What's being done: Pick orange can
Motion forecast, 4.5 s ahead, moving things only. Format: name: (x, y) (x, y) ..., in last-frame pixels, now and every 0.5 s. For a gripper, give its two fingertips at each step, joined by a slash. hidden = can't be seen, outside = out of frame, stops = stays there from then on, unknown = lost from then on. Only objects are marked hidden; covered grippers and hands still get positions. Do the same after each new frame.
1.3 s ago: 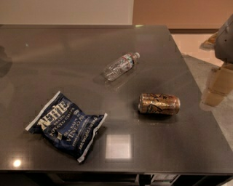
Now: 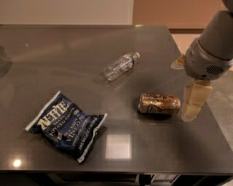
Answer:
orange can: (159, 104) (159, 104) (159, 104) (159, 104) (159, 104) (160, 103) (162, 101) (164, 98) (162, 84) (161, 70)
robot gripper: (172, 66)/(187, 119) (168, 72)/(185, 125) (163, 78)/(183, 131) (160, 83)/(180, 134) (157, 88)/(175, 133) (156, 91)/(171, 129) (158, 91)/(170, 120) (160, 90)/(170, 112) (159, 76)/(167, 96) (157, 62)/(165, 82)

